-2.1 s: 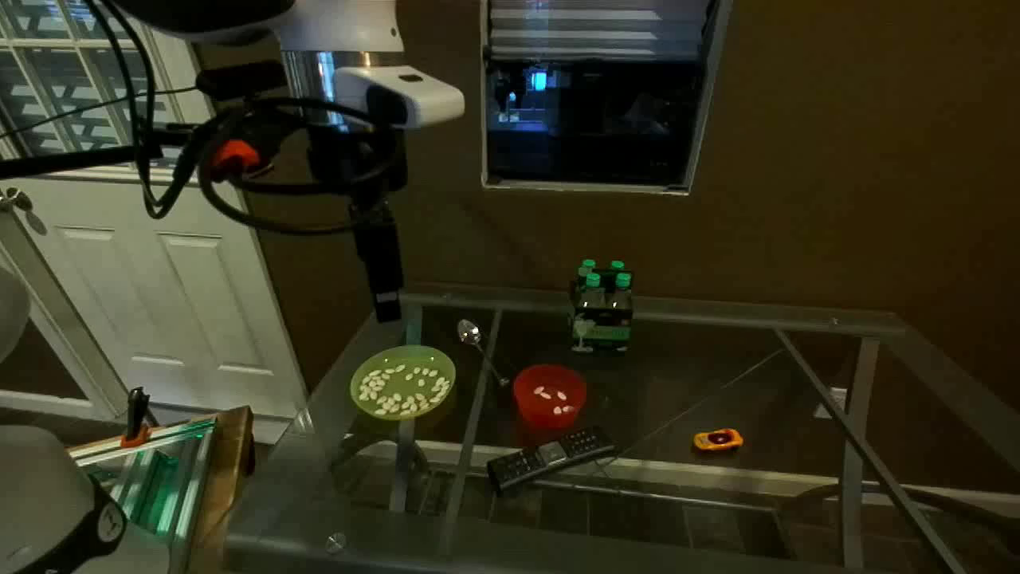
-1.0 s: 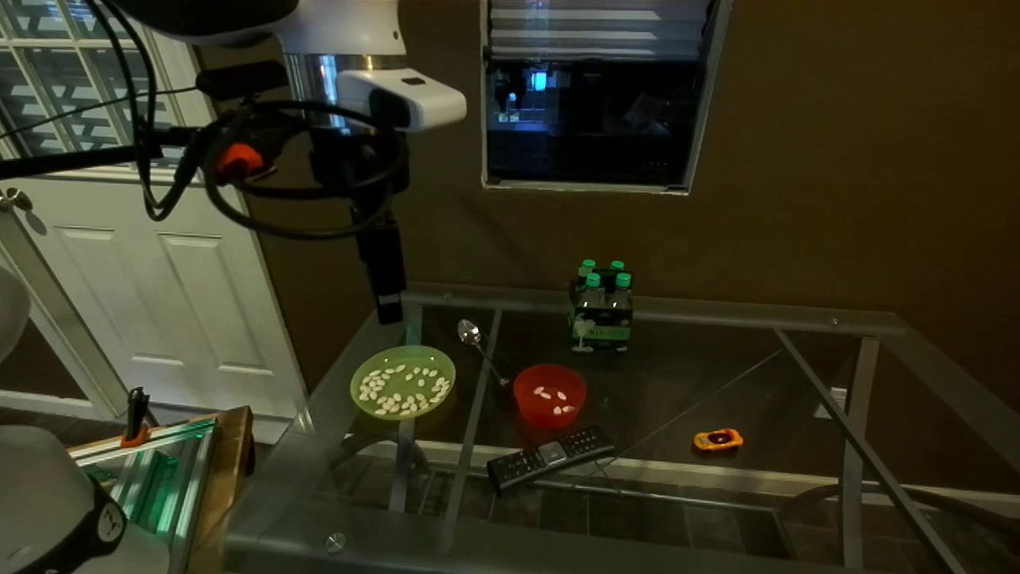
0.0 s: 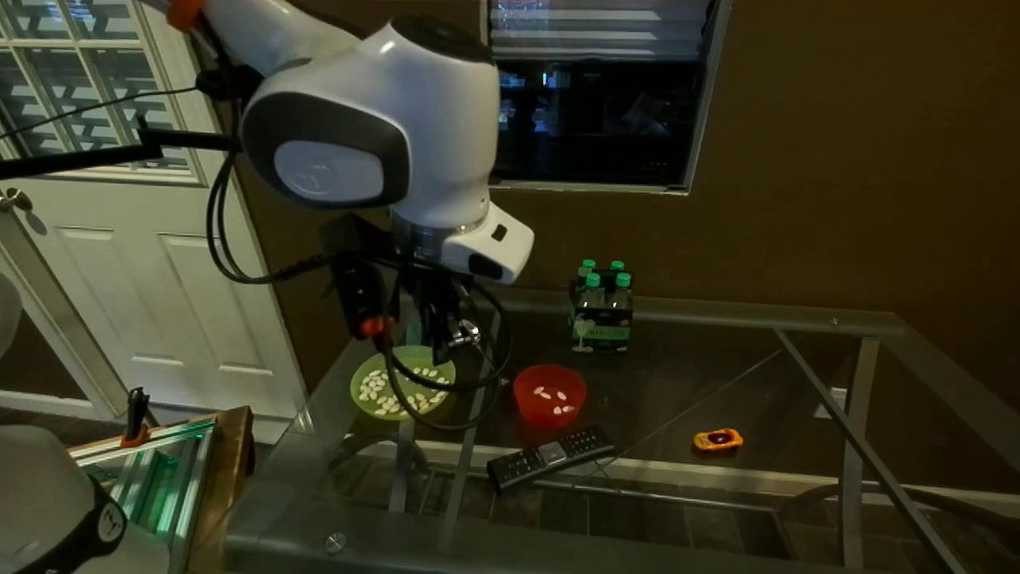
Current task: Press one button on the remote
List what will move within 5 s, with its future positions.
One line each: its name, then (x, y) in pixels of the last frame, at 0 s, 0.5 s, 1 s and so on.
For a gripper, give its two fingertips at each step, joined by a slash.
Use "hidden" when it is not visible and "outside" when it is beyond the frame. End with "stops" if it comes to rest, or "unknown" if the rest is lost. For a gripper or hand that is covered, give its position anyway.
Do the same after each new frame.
gripper: (440, 362)/(431, 342) (455, 396)/(455, 395) (470, 415)/(470, 414) (477, 426)/(477, 426) (503, 449)/(502, 448) (519, 454)/(519, 453) (516, 458)/(516, 457) (512, 458)/(512, 457) (513, 466)/(513, 465) (518, 472)/(518, 471) (512, 465)/(512, 464)

